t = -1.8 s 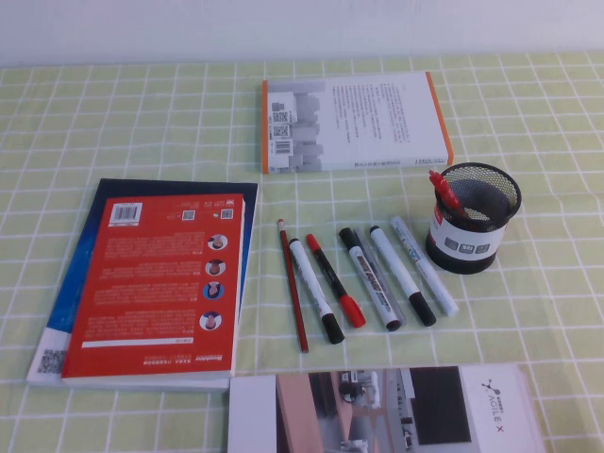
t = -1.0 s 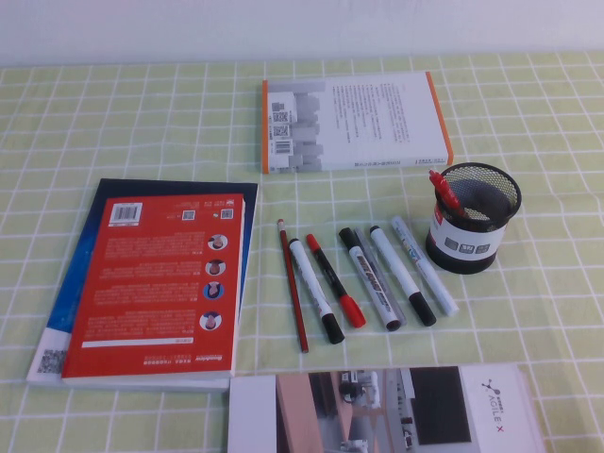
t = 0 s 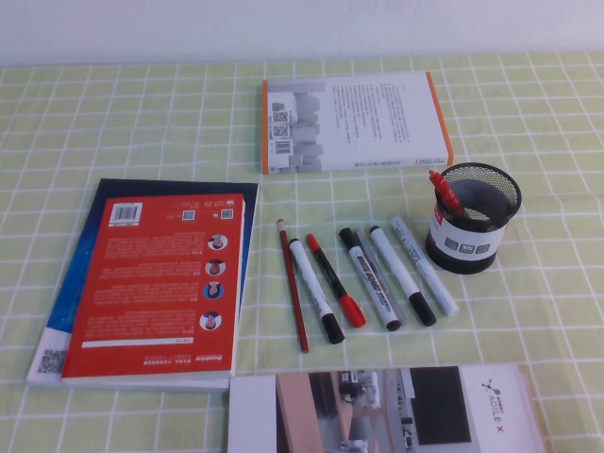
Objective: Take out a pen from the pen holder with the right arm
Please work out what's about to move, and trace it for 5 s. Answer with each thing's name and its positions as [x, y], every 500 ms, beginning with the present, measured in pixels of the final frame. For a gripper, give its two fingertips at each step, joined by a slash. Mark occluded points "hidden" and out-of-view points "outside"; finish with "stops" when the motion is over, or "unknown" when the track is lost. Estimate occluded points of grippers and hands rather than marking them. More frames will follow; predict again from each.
black robot gripper: outside outside outside [525, 229]/[540, 220] [458, 232]/[499, 200] [438, 225]/[485, 189] [427, 210]/[471, 177] [413, 193]/[454, 163] [410, 182]/[450, 152] [405, 182]/[445, 153] [414, 177]/[439, 159]

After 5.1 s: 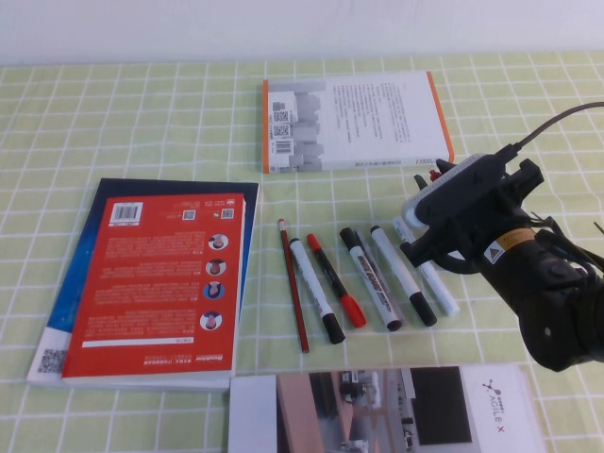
red gel pen: [456, 210] [456, 204] [473, 179] [518, 132] [488, 134] [465, 220] [402, 267] [364, 276] [356, 277] stops
black robot gripper: [416, 176]/[438, 160] [425, 164]/[443, 153] [454, 128]/[472, 118] [505, 67]/[527, 57] [476, 55]/[499, 45] [445, 139]/[465, 133] [369, 203]/[389, 196] [331, 224]/[352, 217] [327, 228]/[347, 222] [327, 228]/[347, 222] [327, 224]/[350, 217]

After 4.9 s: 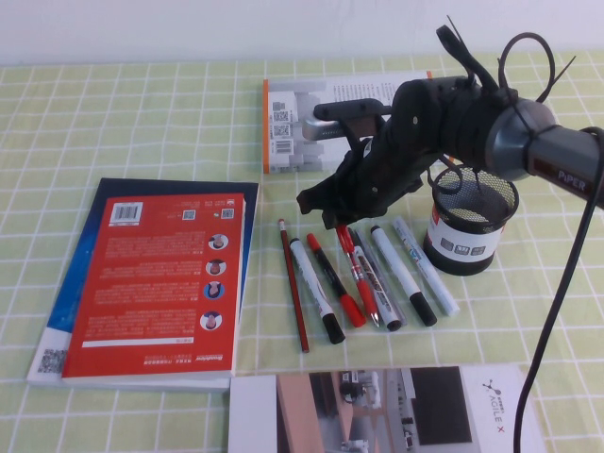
black robot gripper: [327, 226]/[348, 219] [330, 219]/[357, 211] [430, 243]/[449, 229] [519, 266]/[530, 247] outside outside outside outside outside outside outside

